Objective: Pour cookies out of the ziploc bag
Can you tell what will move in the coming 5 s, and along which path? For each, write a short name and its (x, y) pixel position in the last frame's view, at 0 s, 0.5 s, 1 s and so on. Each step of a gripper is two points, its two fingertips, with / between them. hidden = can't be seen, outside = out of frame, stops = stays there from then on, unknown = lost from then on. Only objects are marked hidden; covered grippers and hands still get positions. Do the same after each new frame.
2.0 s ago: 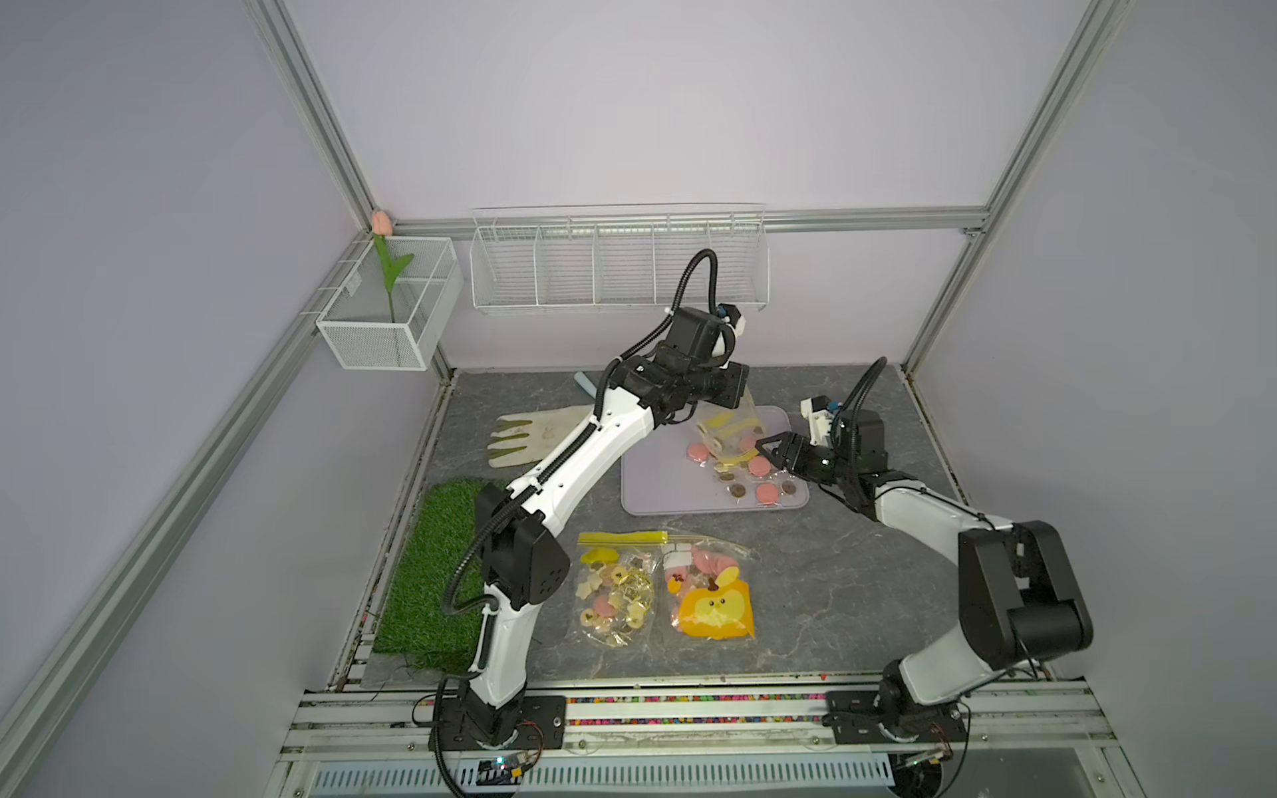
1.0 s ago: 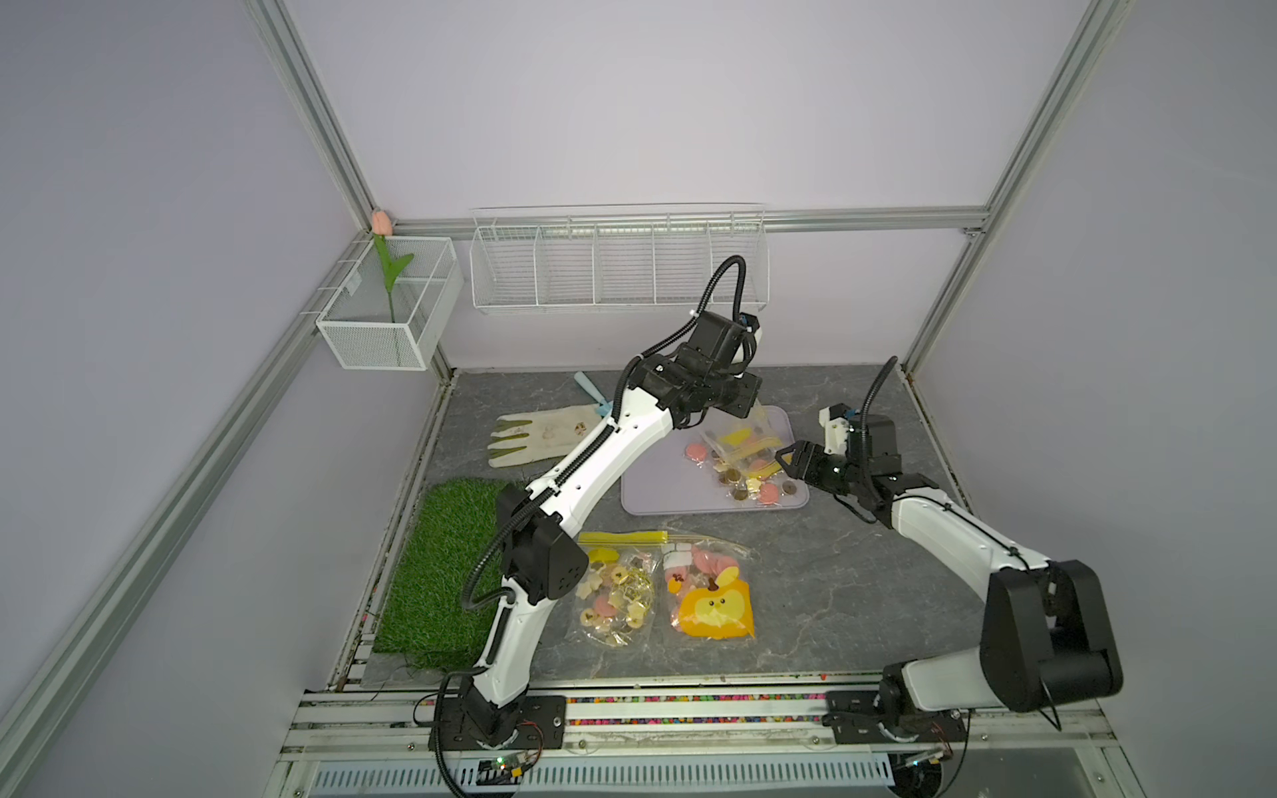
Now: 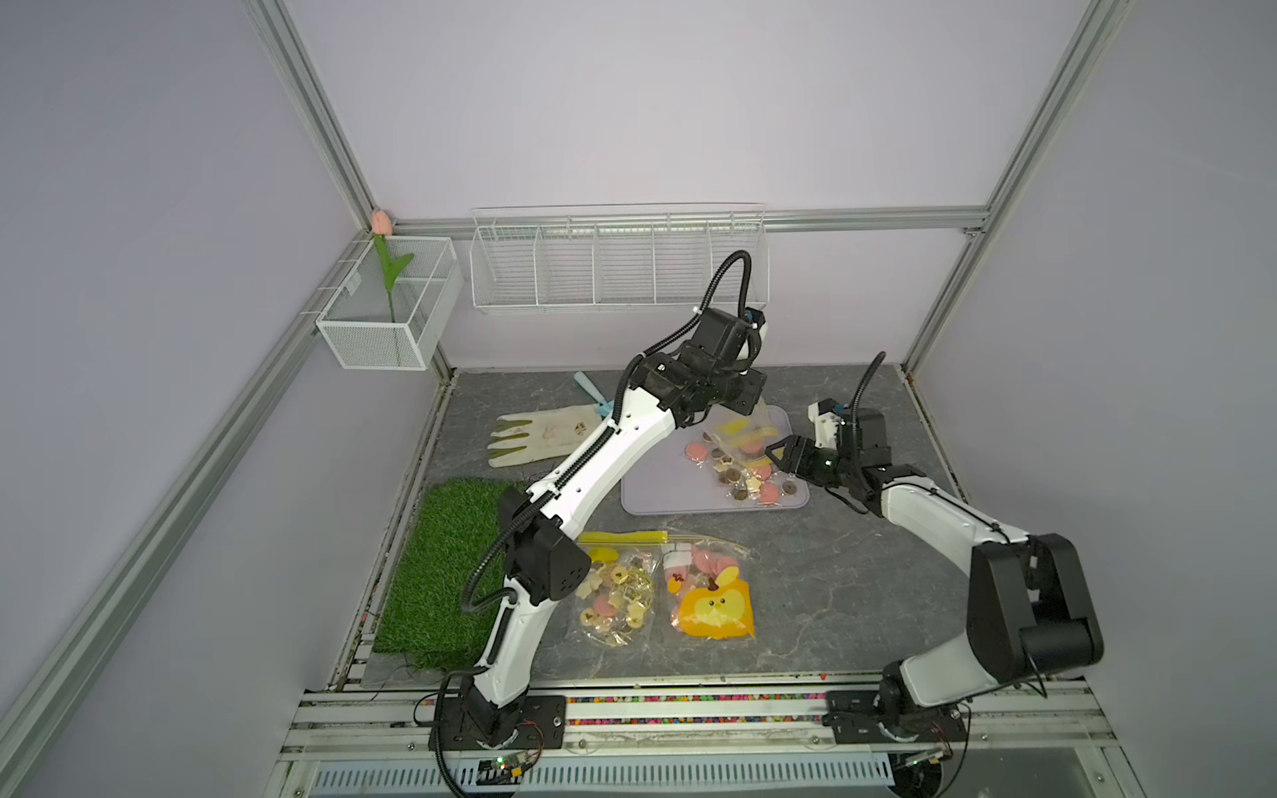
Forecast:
clear ziploc bag with yellow seal: (746, 437) (732, 433) (740, 425) (742, 425) (738, 428) (734, 432) (730, 435) (724, 440) (729, 439) (779, 420) (859, 460)
robot's left gripper: (752, 384)/(754, 385) (733, 382)/(735, 383) (737, 376)/(739, 377) (742, 380)/(744, 380) (744, 381)/(746, 381) (745, 378)/(747, 378) (752, 387)/(754, 388) (762, 387)/(764, 388) (750, 392)/(752, 393) (747, 383)/(759, 386) (737, 379)/(784, 389)
robot's right gripper: (767, 449)/(786, 458) (782, 449)/(794, 458) (779, 436)/(783, 446) (780, 427)/(779, 437) (782, 417)/(779, 425) (775, 425)/(774, 426) (751, 437)/(751, 438) (738, 438)/(739, 438) (743, 439)/(743, 439) (805, 418)/(806, 419) (887, 448)/(888, 449)

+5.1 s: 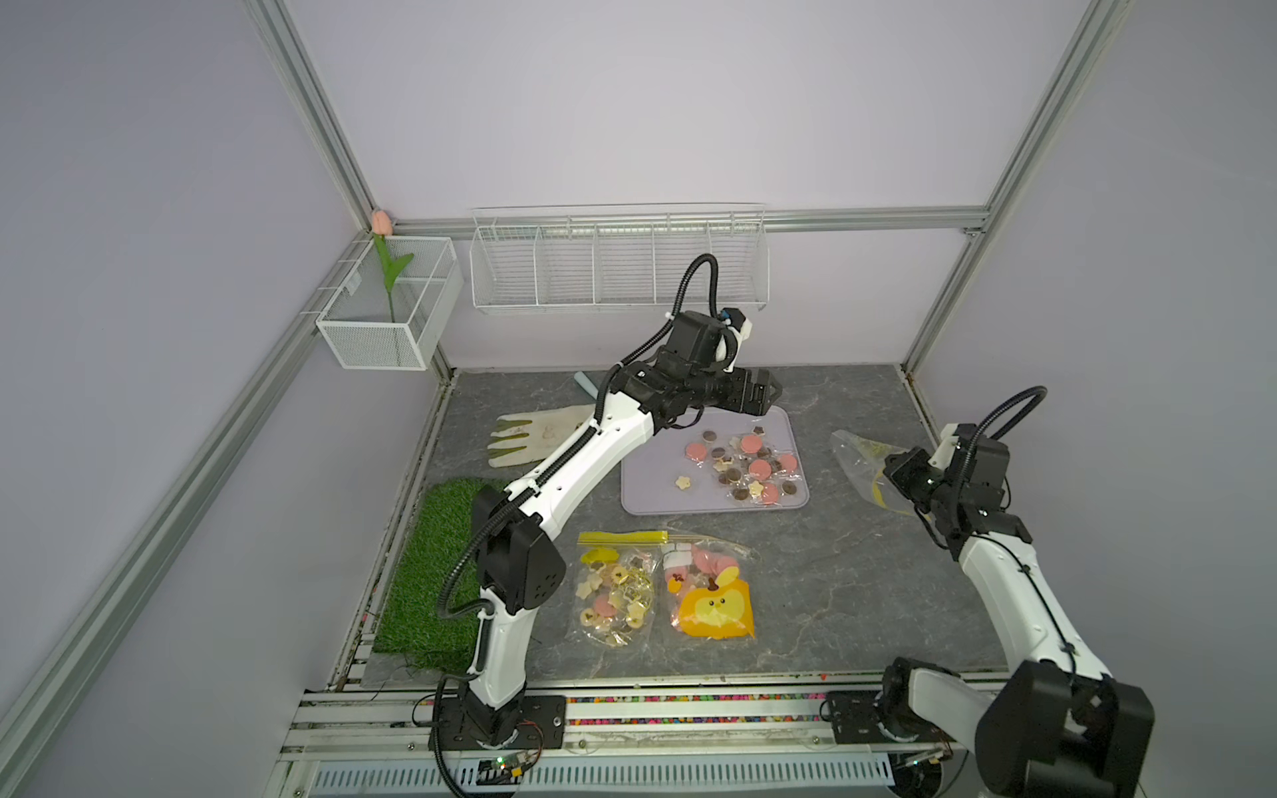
robot's left gripper: (735, 383)/(783, 393) (718, 399)/(766, 409) (693, 405)/(741, 413) (673, 440)/(720, 443) (648, 463)/(694, 464) (602, 487)/(649, 479) (569, 496)/(617, 481) (564, 507)/(611, 491) (563, 510)/(610, 494) (561, 511)/(608, 495) (575, 513)/(616, 490)
robot's right gripper: (890, 458)/(891, 459) (895, 483)/(903, 491) (888, 480)/(922, 512) (870, 477)/(907, 503) (800, 507)/(834, 521) (724, 534)/(752, 530) (671, 539)/(697, 530) (657, 534)/(680, 527) (638, 536)/(652, 531) (640, 540)/(645, 539) (644, 507)/(645, 506)

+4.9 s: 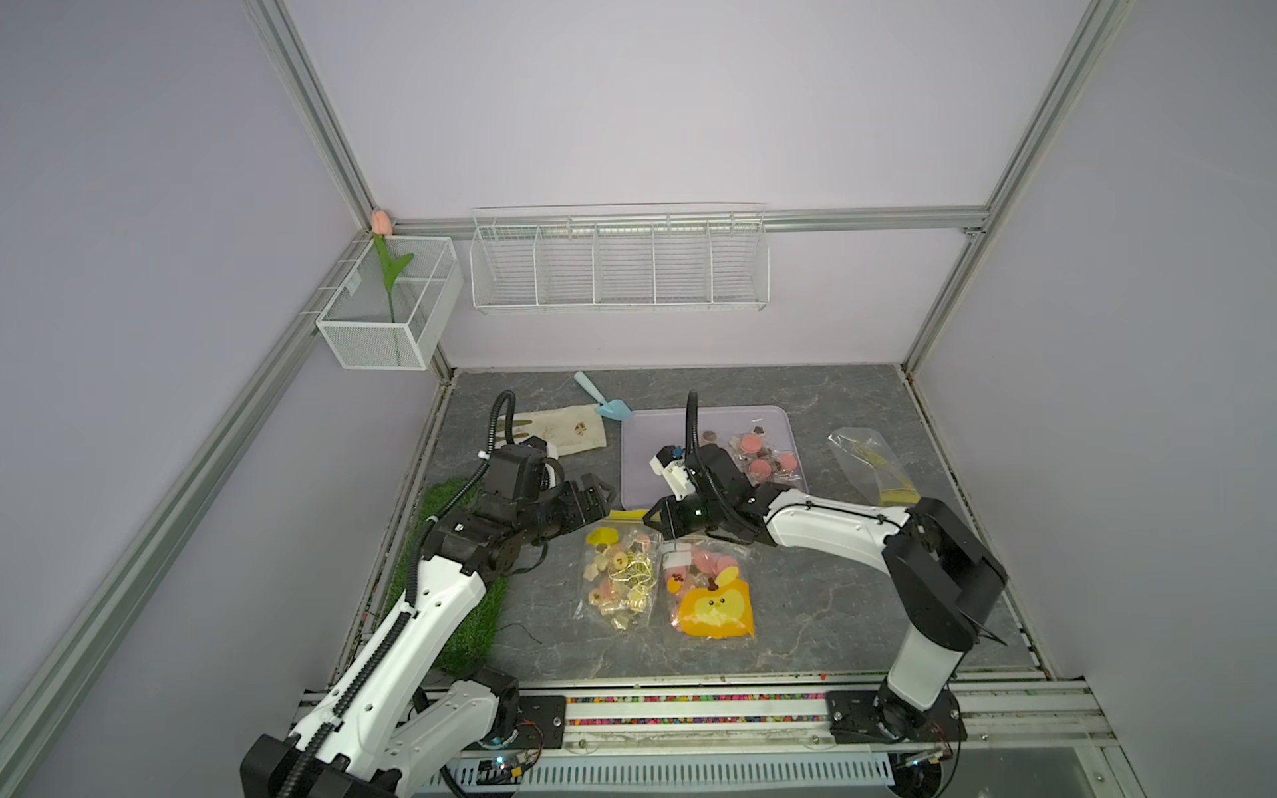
ziploc bag of ring cookies: (620, 571) (635, 545) (635, 547) (635, 549) (635, 549) (635, 549) (636, 525) stops
robot's left gripper: (570, 514)/(613, 493) (601, 522)/(625, 494) (609, 519)/(621, 496) (617, 519)/(626, 500) (628, 519)/(633, 508) (633, 517)/(634, 515) (641, 510)/(642, 509) (643, 523)/(645, 523) (647, 524)/(648, 523) (638, 532)/(647, 529) (638, 533)/(646, 530)
robot's right gripper: (643, 518)/(644, 518) (646, 518)/(647, 517) (649, 537)/(650, 536) (647, 535)/(649, 534) (647, 535)/(648, 534) (641, 545)/(658, 530) (665, 529)/(691, 511) (650, 513)/(664, 507) (638, 503)/(642, 502) stops

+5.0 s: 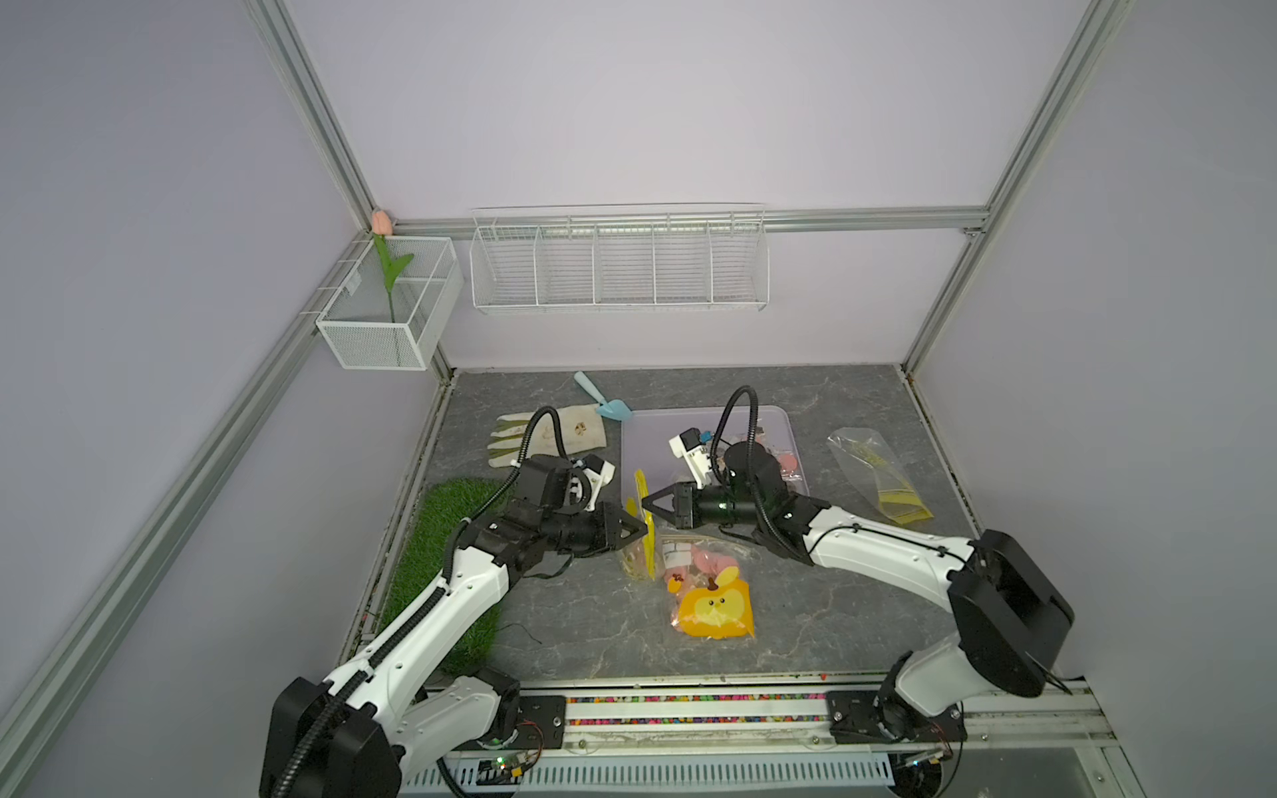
robot's right gripper: (642, 503)/(643, 502) (645, 503)/(645, 502) (645, 503)/(646, 503) (644, 504)/(646, 504) (643, 507)/(648, 506) (650, 523)/(662, 517) (645, 537)/(654, 534) (649, 534)/(651, 533) (660, 529)/(662, 529) (681, 517)/(685, 516) (659, 518)/(684, 508)

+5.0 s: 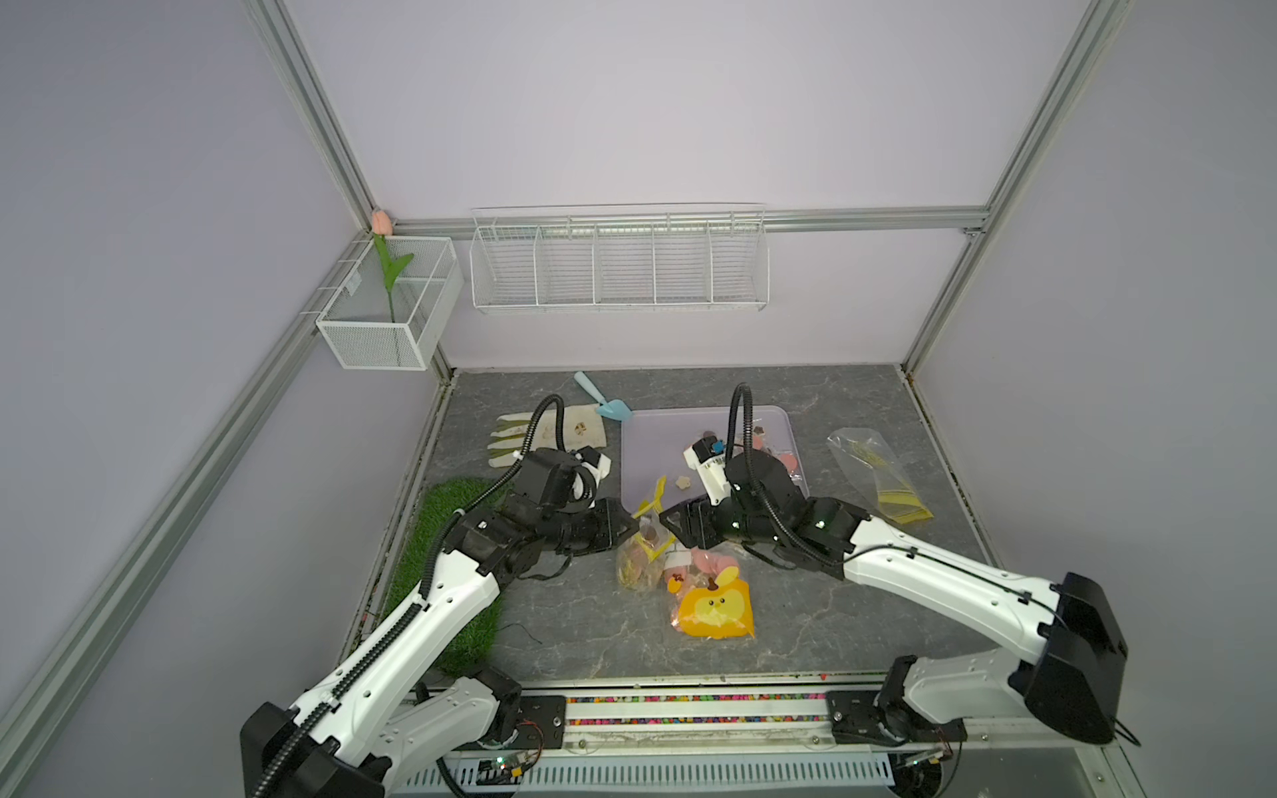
ziploc bag of ring cookies: (642, 543) (642, 543) (648, 539) (645, 545) (649, 546) (654, 544) (654, 541) (652, 538) (651, 535) (662, 531) (668, 529)
robot's left gripper: (635, 527)/(637, 527) (637, 528)/(638, 528) (628, 528)/(630, 527) (626, 522)/(628, 521) (638, 520)/(640, 520) (644, 514)/(645, 513) (650, 513)/(651, 513) (641, 512)/(658, 508) (571, 510)/(607, 496) (583, 541)/(609, 526) (594, 531)/(613, 518)
robot's right gripper: (659, 518)/(684, 508) (650, 519)/(665, 513) (674, 502)/(676, 501) (680, 499)/(704, 496) (673, 527)/(705, 501) (667, 558)/(687, 524) (646, 566)/(661, 542) (641, 543)/(642, 542) (626, 521)/(627, 520) (685, 507)/(686, 507) (689, 514)/(690, 513)

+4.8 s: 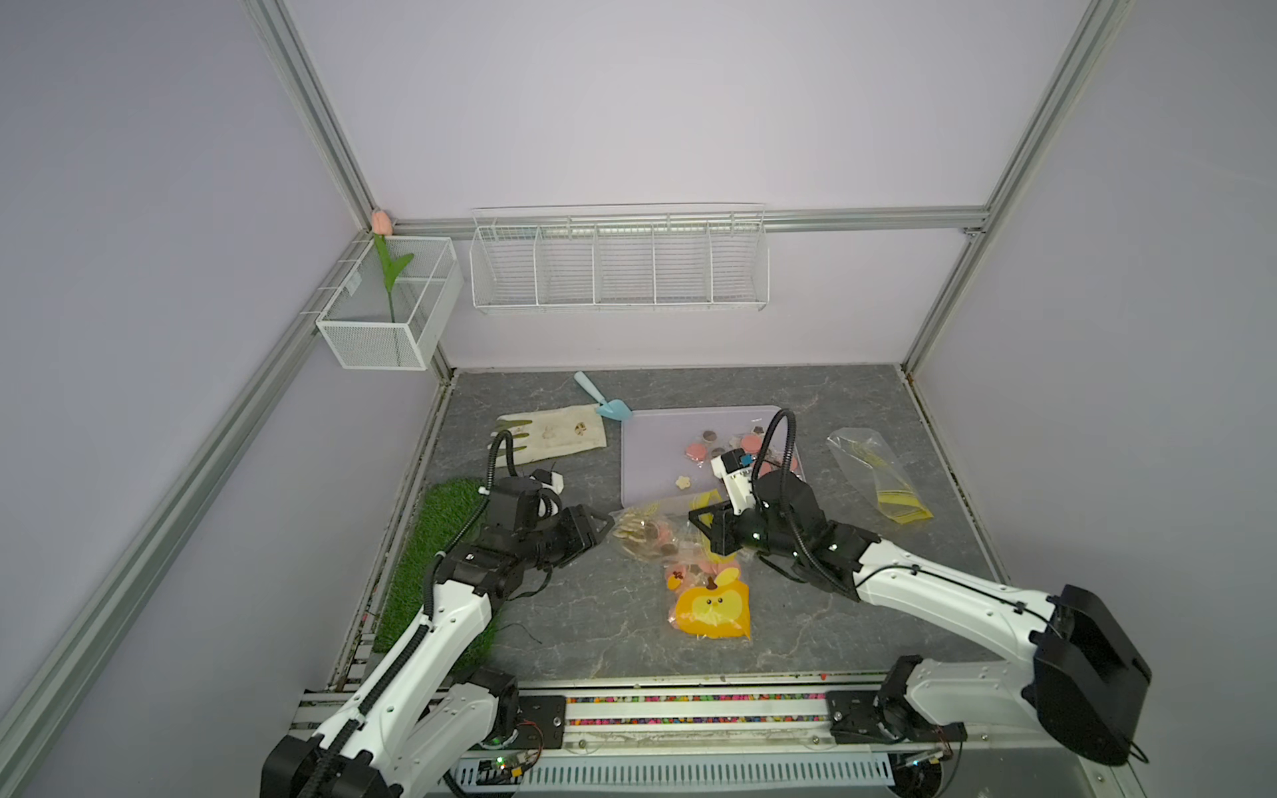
ziploc bag of ring cookies: (668, 529) (668, 529) (668, 529) (668, 529) (666, 531) (658, 512) (646, 485) (646, 471) (668, 458) (676, 458) (666, 450)
robot's left gripper: (592, 536)/(612, 521) (596, 524)/(613, 513) (600, 527)/(616, 516) (616, 527)/(623, 519) (614, 520)/(616, 517) (613, 502)/(614, 501) (606, 455)/(608, 454) (616, 450)/(617, 449) (648, 429)/(650, 428) (652, 430)/(654, 429) (651, 409)/(652, 408)
robot's right gripper: (689, 515)/(690, 514) (689, 514)/(690, 513) (688, 512)/(689, 511) (687, 512)/(688, 511) (688, 512)/(689, 511) (680, 496)/(681, 495) (670, 463)/(671, 463) (678, 455)/(679, 455) (699, 437)/(700, 437) (700, 442)/(701, 443) (683, 434)/(684, 434)

